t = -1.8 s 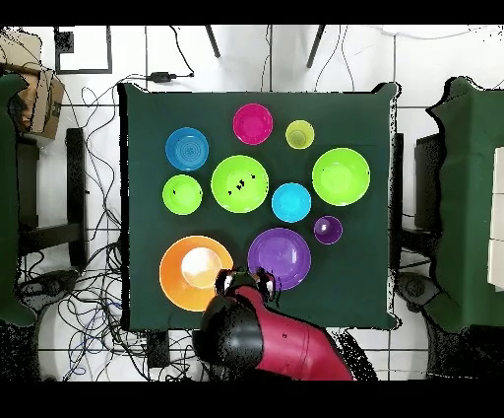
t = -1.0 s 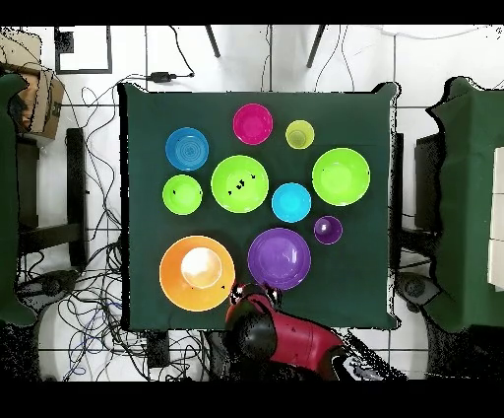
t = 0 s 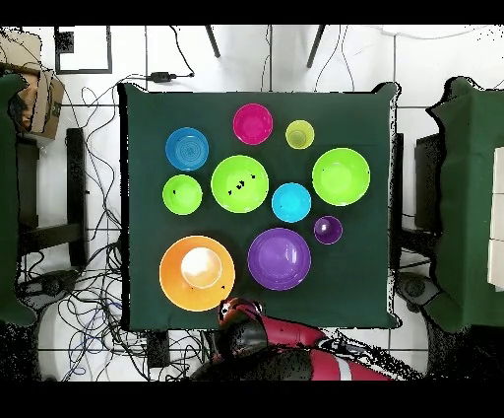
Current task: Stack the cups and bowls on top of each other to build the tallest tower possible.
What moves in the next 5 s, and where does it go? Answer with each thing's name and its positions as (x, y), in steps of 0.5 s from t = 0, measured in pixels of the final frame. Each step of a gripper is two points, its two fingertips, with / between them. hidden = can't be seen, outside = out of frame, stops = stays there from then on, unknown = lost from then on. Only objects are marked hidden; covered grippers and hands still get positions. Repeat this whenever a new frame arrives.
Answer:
purple bowl: (280, 259) (280, 259) (280, 259) (280, 258) (282, 256) (283, 253) (286, 252) stops
gripper: (232, 300)/(247, 301) (228, 301)/(242, 301) (226, 296)/(240, 296) (233, 284)/(247, 285) (236, 274)/(250, 275) (236, 270)/(250, 270) (239, 268)/(253, 268) (244, 265)/(258, 265) (244, 262)/(259, 261) (246, 254)/(261, 253) (249, 244)/(264, 244)

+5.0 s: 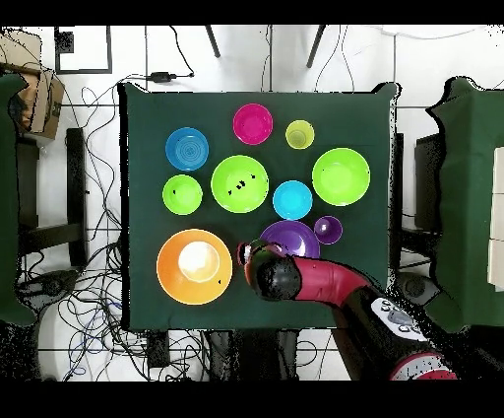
purple bowl: (289, 251) (289, 251) (285, 249) (281, 250) (280, 250) (285, 247) (289, 238) (291, 230) (289, 228) (274, 228) (258, 234)
small light blue bowl: (292, 200) (292, 200) (292, 200) (292, 200) (292, 200) (293, 198) (293, 190) (293, 183) stops
gripper: (250, 244)/(264, 244) (252, 243)/(266, 243) (249, 250)/(263, 249) (249, 250)/(258, 250) (249, 250)/(258, 249) (251, 245)/(256, 245) (261, 236)/(261, 236) (268, 234)/(268, 234) (264, 235)/(264, 235) (244, 235)/(244, 235) (224, 243)/(224, 243)

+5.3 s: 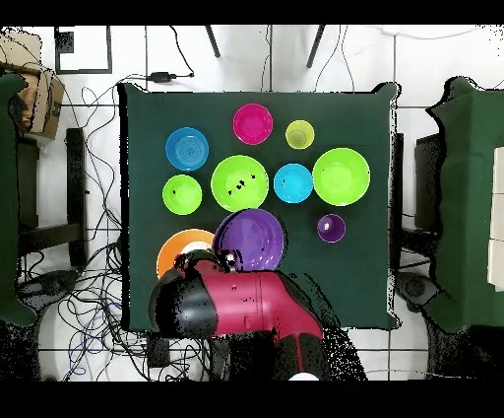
purple bowl: (250, 242) (239, 256) (226, 268) (214, 277) (211, 277) (209, 274) (204, 272) (201, 266) (195, 265) stops
gripper: (218, 249)/(218, 249) (208, 262)/(208, 262) (193, 270)/(193, 270) (177, 279)/(177, 279) (176, 277)/(176, 277) (175, 273)/(175, 273) (169, 274)/(169, 274) (160, 274)/(177, 275) (160, 272)/(178, 274) (175, 261)/(193, 264) (197, 241)/(214, 246)

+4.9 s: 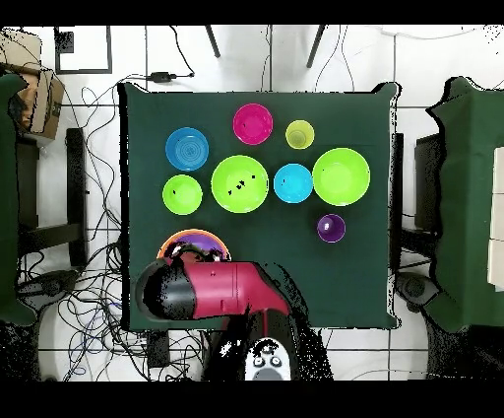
gripper: (196, 245)/(213, 249) (178, 229)/(195, 232) (144, 218)/(161, 220) (139, 188)/(156, 189) (139, 160)/(156, 162) (141, 150)/(158, 152) (152, 142)/(168, 145) (161, 135)/(178, 138) (166, 138)/(182, 141) (174, 143)/(190, 147) (182, 152)/(197, 155)

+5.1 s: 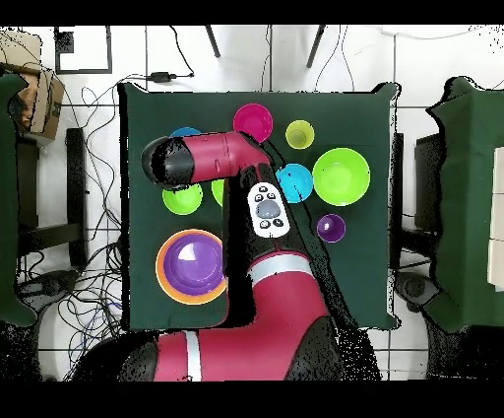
gripper: (181, 153)/(197, 156) (178, 154)/(194, 156) (175, 163)/(191, 164) (171, 175)/(187, 176) (162, 179)/(178, 180) (159, 180)/(175, 180) (159, 179)/(175, 180) (162, 187)/(177, 187) (166, 184)/(175, 185) (168, 183)/(174, 183) (170, 181)/(171, 181)

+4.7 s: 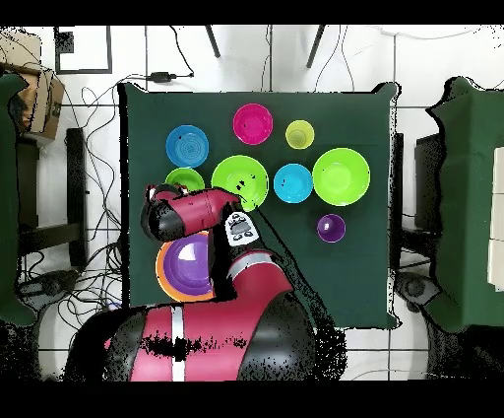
small green bowl: (184, 187) (184, 187) (183, 186) (184, 186) (197, 197) (207, 219) (209, 236) (206, 254) (202, 265) (200, 264) hidden
gripper: (168, 183)/(174, 183) (170, 181)/(170, 181) (169, 183)/(169, 183) (165, 181)/(165, 181) (180, 191)/(180, 191) (190, 214)/(190, 214) (192, 232)/(192, 232) (190, 243)/(190, 243) (181, 245)/(198, 246) (176, 247)/(193, 248) (166, 246)/(183, 246)

